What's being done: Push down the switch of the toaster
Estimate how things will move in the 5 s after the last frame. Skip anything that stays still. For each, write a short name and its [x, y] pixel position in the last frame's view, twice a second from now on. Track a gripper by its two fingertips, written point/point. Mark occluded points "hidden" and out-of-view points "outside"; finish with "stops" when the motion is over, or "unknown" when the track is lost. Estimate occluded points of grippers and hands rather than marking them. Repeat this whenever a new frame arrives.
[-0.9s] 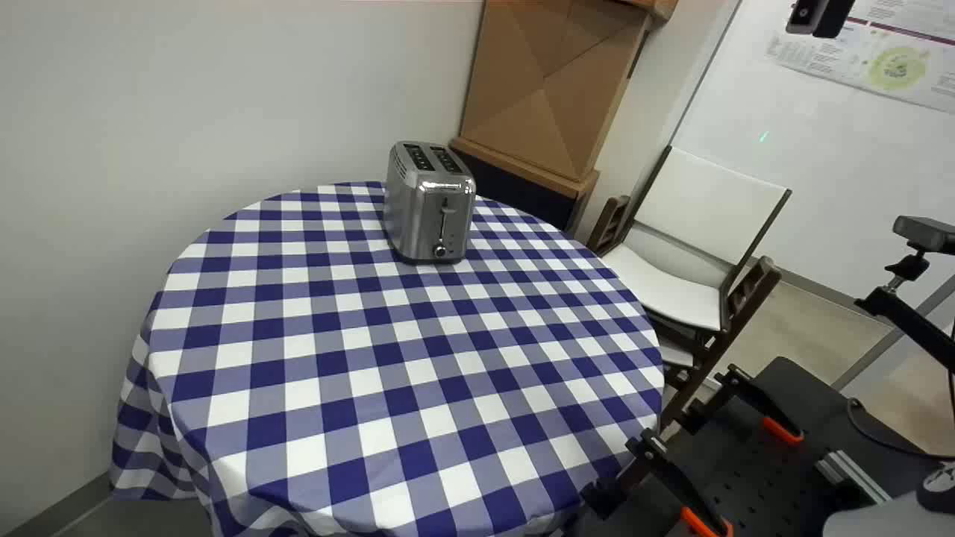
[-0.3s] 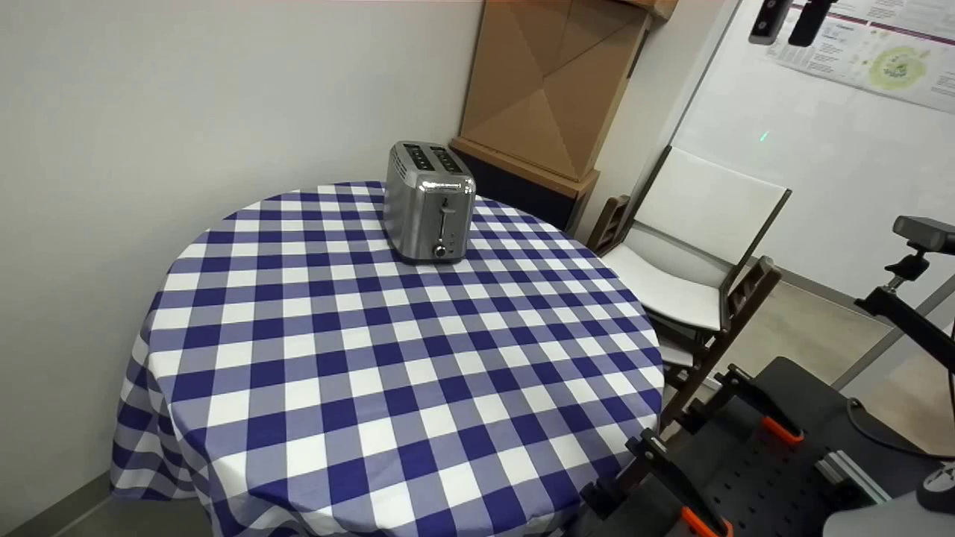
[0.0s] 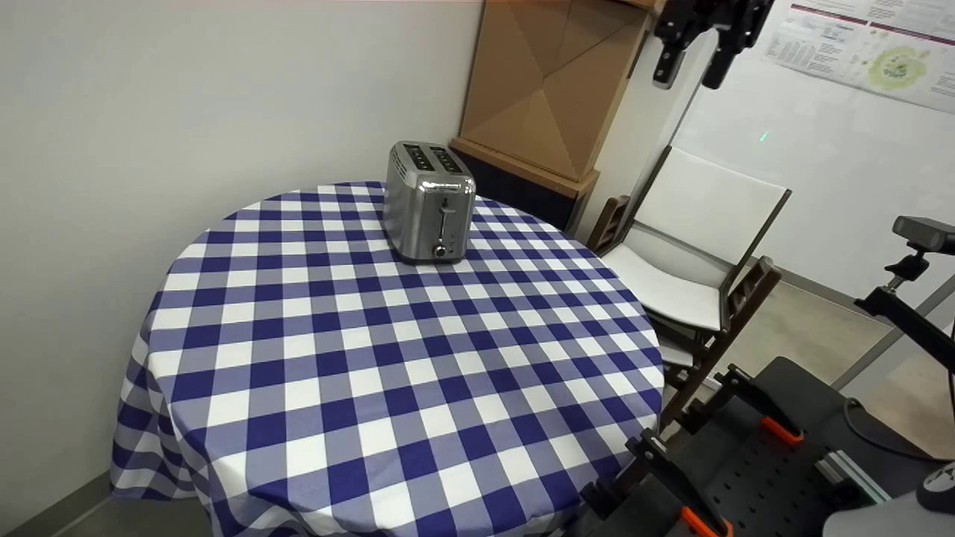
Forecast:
toaster lever switch: [448, 210] [448, 210] [448, 210] [448, 210] [448, 210] [448, 210] [448, 210] [446, 218] [443, 239] stops
gripper: [710, 85]/[664, 87] [575, 128]/[544, 130] [505, 147]/[500, 148] [480, 174]/[479, 174] [455, 185]/[455, 185] [435, 193]/[434, 193] [438, 204]/[438, 204] [439, 210]/[438, 210] [440, 236]/[439, 236] [440, 236]/[439, 236] [437, 229]/[436, 229]

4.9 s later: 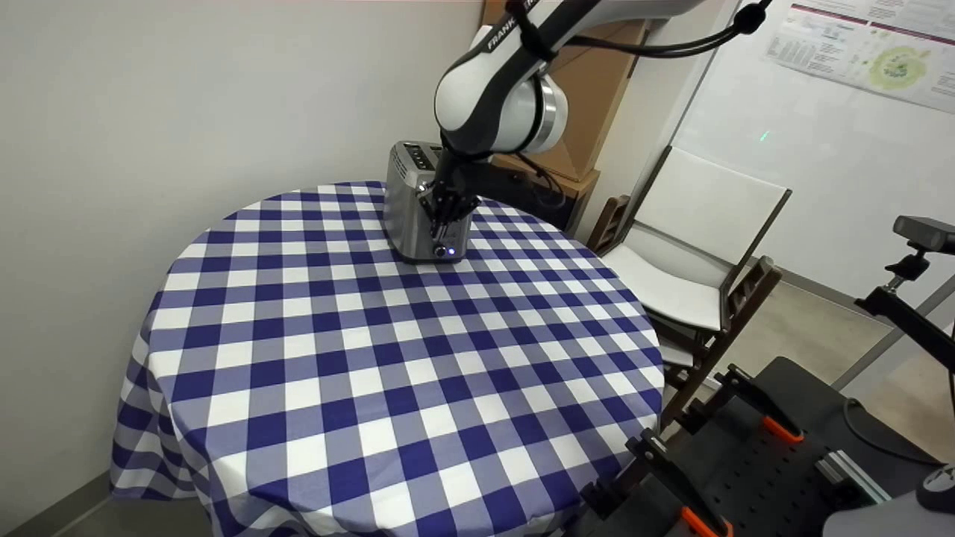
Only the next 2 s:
gripper: [437, 238]/[436, 238] [459, 194]/[459, 194] [514, 172]/[502, 171] [550, 161]/[510, 156] [563, 149]/[512, 141]

